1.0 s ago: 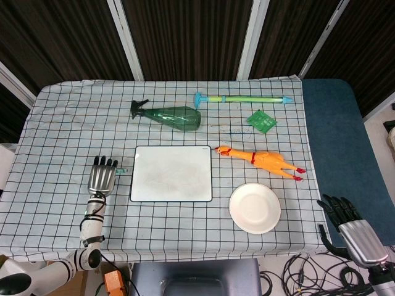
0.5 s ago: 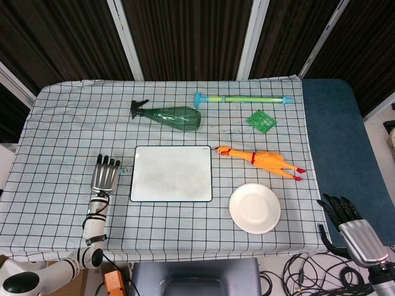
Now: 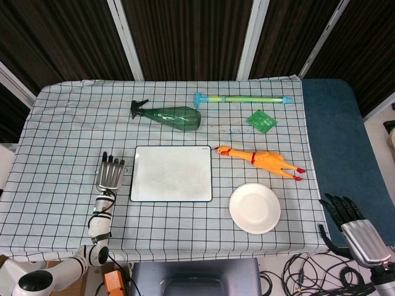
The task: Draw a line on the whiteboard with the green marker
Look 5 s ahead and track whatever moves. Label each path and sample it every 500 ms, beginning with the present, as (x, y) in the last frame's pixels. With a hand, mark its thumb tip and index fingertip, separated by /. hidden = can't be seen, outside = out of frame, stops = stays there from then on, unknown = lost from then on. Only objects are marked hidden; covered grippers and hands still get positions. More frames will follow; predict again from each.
green marker: (112, 171) (112, 171) (113, 169) (131, 172) (173, 184) (181, 187) (178, 186) (175, 186) (171, 187) (169, 188) (164, 187)
left robot hand: (118, 174)/(123, 161) (119, 173)/(123, 162) (121, 172)/(125, 161) (139, 175)/(139, 164) (181, 186)/(182, 178) (189, 189)/(191, 180) (186, 188)/(187, 179) (183, 188)/(185, 179) (179, 189)/(180, 181) (177, 190)/(178, 181) (171, 189)/(172, 181)
right robot hand: (320, 225)/(319, 200) (320, 225)/(320, 199) (320, 225)/(320, 199) (320, 225)/(320, 199) (322, 229)/(323, 199) (329, 236)/(326, 199) stops

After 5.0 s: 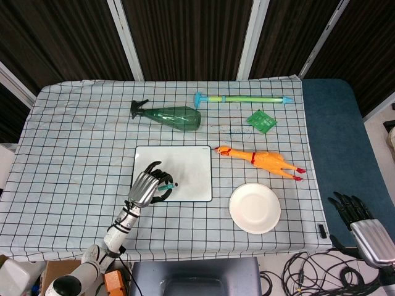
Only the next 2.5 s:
green marker: (164, 187) (156, 187) (152, 184) (114, 178) (99, 178) (100, 176)
left robot hand: (171, 189)/(172, 181) (163, 187)/(164, 179) (160, 186)/(162, 178) (121, 181)/(123, 173) (103, 185)/(107, 174) (99, 191)/(103, 168)

